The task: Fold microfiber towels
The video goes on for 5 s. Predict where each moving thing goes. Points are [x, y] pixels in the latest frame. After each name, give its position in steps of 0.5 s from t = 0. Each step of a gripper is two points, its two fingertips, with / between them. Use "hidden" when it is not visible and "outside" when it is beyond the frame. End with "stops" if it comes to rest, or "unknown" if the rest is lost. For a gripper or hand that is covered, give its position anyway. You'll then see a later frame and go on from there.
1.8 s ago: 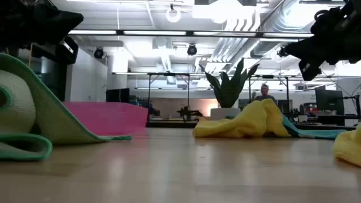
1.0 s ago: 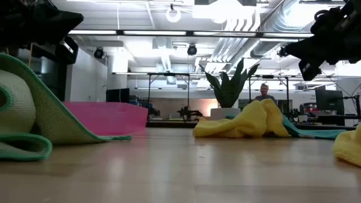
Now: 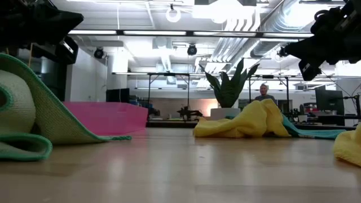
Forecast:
robot's left gripper: [83, 18]/[83, 18] [83, 18]/[83, 18] [83, 18]/[83, 18] [83, 18]/[83, 18] [83, 18]/[83, 18] [83, 18]/[83, 18] [86, 14]/[86, 14] [97, 5]/[97, 5] [153, 31]/[153, 29] [196, 85]/[201, 79] [208, 117]/[214, 114]
robot's right gripper: [284, 50]/[284, 50] [284, 50]/[284, 50] [284, 50]/[284, 50] [284, 50]/[284, 50] [284, 51]/[284, 51] [279, 33]/[279, 33] outside outside outside outside outside

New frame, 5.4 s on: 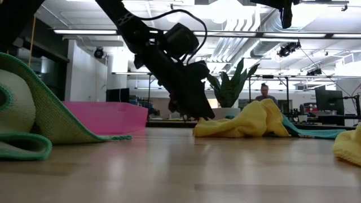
yellow microfiber towel: [248, 122] [245, 121] [228, 114] [217, 109] [214, 108] [213, 108] [209, 108] [202, 97] [199, 84] [198, 65] [202, 76]
robot's left gripper: [207, 122]/[212, 118] [205, 119]/[205, 119] [194, 82]/[194, 82] [180, 61]/[180, 61] [180, 62]/[180, 62] [180, 62]/[180, 62] [176, 63]/[176, 63] [156, 38]/[156, 38] [157, 28]/[157, 28] [155, 15]/[155, 15] [159, 29]/[159, 29]
robot's right gripper: outside outside [249, 1]/[249, 1] [263, 59]/[264, 66] [280, 121]/[277, 121] [282, 140]/[277, 137] [277, 137]/[277, 137] [249, 47]/[249, 47] [241, 14]/[241, 14] [244, 8]/[244, 8] [252, 32]/[252, 32]

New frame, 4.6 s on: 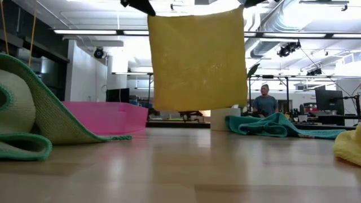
yellow microfiber towel: [198, 61] [203, 80] [207, 97] [209, 103] [225, 109] [235, 114] [235, 120] [233, 127] stops
robot's left gripper: [154, 17]/[154, 17] [162, 33]/[162, 33] [172, 49]/[172, 49] [154, 76]/[154, 76] [109, 104]/[109, 104] [123, 89]/[123, 89] [159, 91]/[159, 91] [172, 101]/[172, 101] [168, 104]/[168, 104] [165, 110]/[165, 110] [163, 110]/[163, 111]
robot's right gripper: [244, 7]/[244, 7] [255, 37]/[255, 37] [267, 52]/[267, 52] [300, 61]/[300, 61] [348, 60]/[348, 60] outside [292, 92]/[292, 92] [286, 101]/[286, 101] [294, 105]/[294, 105] stops

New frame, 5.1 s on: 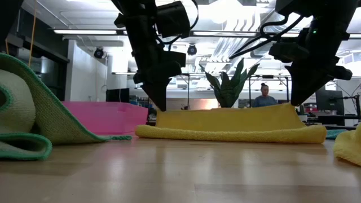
yellow microfiber towel: [232, 126] [232, 129] [232, 132] [232, 134] [232, 134] [232, 135] [232, 135] [232, 135] [232, 135] [232, 135] [239, 134]
teal microfiber towel: [284, 127] [284, 127] [284, 127] [284, 127] [286, 126] [294, 125] [297, 125] stops
robot's left gripper: [163, 110]/[163, 111] [156, 109]/[159, 111] [185, 62]/[186, 57] [189, 67]/[189, 67] [185, 107]/[185, 107] [184, 110]/[184, 110] [188, 89]/[188, 89] [165, 7]/[165, 7] [147, 11]/[147, 11] stops
robot's right gripper: [294, 105]/[294, 105] [292, 104]/[300, 105] [288, 83]/[298, 87] [262, 107]/[262, 107] [269, 124]/[269, 124] [293, 119]/[293, 119] [279, 93]/[279, 93] [268, 64]/[271, 68] [295, 107]/[310, 112] [292, 135]/[309, 137] [292, 141]/[308, 143]

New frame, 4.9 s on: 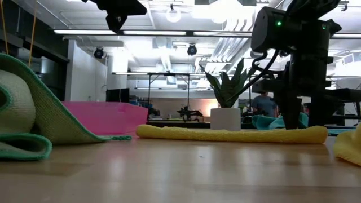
yellow microfiber towel: [232, 135] [266, 132] [299, 129] [293, 119] [276, 117] [264, 121] [256, 126] [257, 132] [257, 132] [257, 132] [253, 131]
robot's right gripper: [291, 138]/[309, 140] [297, 142]/[298, 142] [333, 111]/[333, 111] [309, 94]/[309, 94] [267, 91]/[267, 91] [240, 103]/[240, 103] [237, 104]/[241, 107] [232, 83]/[244, 93] [282, 107]/[295, 112] [276, 134]/[290, 137] [270, 133]/[281, 136]

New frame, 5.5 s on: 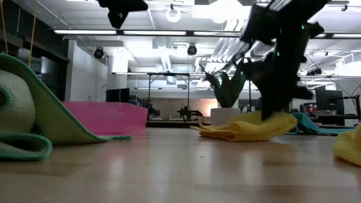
yellow microfiber towel: [248, 128] [223, 85] [205, 57] [200, 54] [200, 52] [199, 51] [188, 56] [159, 73] [130, 90] [112, 106] [110, 117]
robot's left gripper: [148, 7]/[148, 7] [148, 2]/outside [171, 13]/outside [193, 31]/[182, 9] [201, 31]/[185, 5] [196, 27]/[187, 13] [174, 28]/[174, 28] [133, 36]/[133, 36] [112, 61]/[112, 61] [114, 98]/[114, 98] [108, 108]/[108, 108]
robot's right gripper: [263, 119]/[264, 119] [223, 46]/[223, 46] [210, 31]/[210, 31] [209, 19]/[209, 19] [208, 15]/[208, 15] [208, 16]/[208, 16] [203, 16]/[202, 18] [206, 24]/[206, 27] [206, 27]/[205, 31] stops

